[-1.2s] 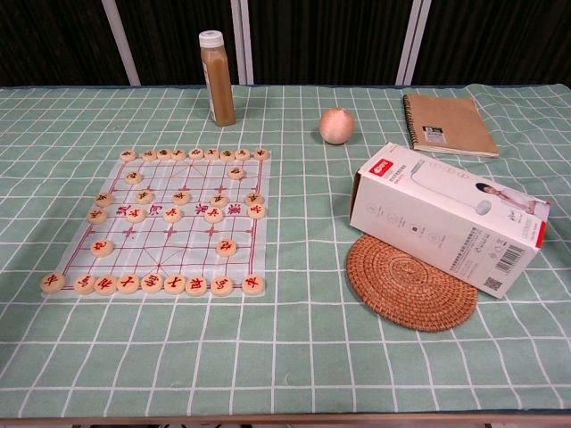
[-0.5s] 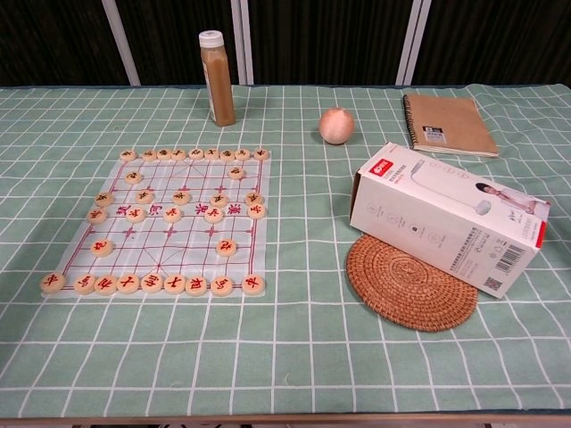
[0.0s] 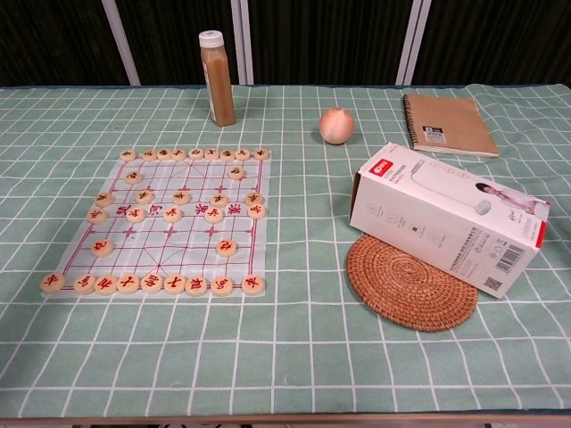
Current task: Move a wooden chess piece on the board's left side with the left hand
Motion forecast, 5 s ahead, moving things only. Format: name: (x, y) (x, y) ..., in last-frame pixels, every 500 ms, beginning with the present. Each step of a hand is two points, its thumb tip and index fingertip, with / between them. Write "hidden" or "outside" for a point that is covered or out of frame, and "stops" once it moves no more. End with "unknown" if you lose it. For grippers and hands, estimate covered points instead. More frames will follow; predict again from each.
round wooden chess piece with red character: (96, 215) (96, 215) (96, 215) (96, 215) (96, 215) (96, 215) (95, 215) (95, 215) (93, 215) (93, 204) (96, 188)
left robot hand: outside (42, 198)/(62, 155) (77, 217)/(89, 193) (84, 220)/(95, 202) (91, 219)/(100, 205) (93, 222)/(101, 207) (94, 222)/(102, 208) (95, 221)/(103, 208) (95, 222)/(102, 209) (95, 210)/(103, 197) (98, 193)/(105, 180)

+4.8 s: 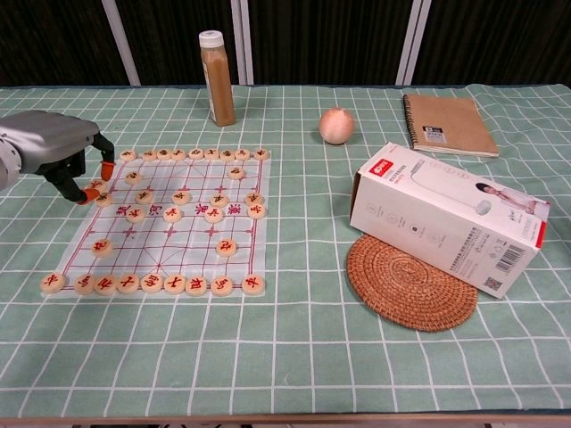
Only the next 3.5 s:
left robot hand: (98, 193)/(105, 179) (98, 194)/(105, 182) (99, 196)/(106, 184) (102, 197)/(107, 186) (102, 197)/(111, 181) (92, 186)/(107, 158) (61, 160)/(83, 111) outside

